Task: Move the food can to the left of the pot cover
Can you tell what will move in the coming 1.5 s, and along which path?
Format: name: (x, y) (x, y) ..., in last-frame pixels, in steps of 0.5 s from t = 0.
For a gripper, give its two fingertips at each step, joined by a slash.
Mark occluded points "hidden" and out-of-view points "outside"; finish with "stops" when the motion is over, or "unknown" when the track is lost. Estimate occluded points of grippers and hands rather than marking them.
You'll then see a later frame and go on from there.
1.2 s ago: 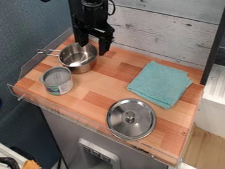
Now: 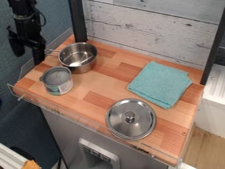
grey food can: (58, 81) (68, 85) (80, 92) (92, 100)
black robot gripper: (19, 56)/(38, 65) (33, 67)/(51, 76) (48, 75)/(65, 86) (59, 78)/(77, 91)

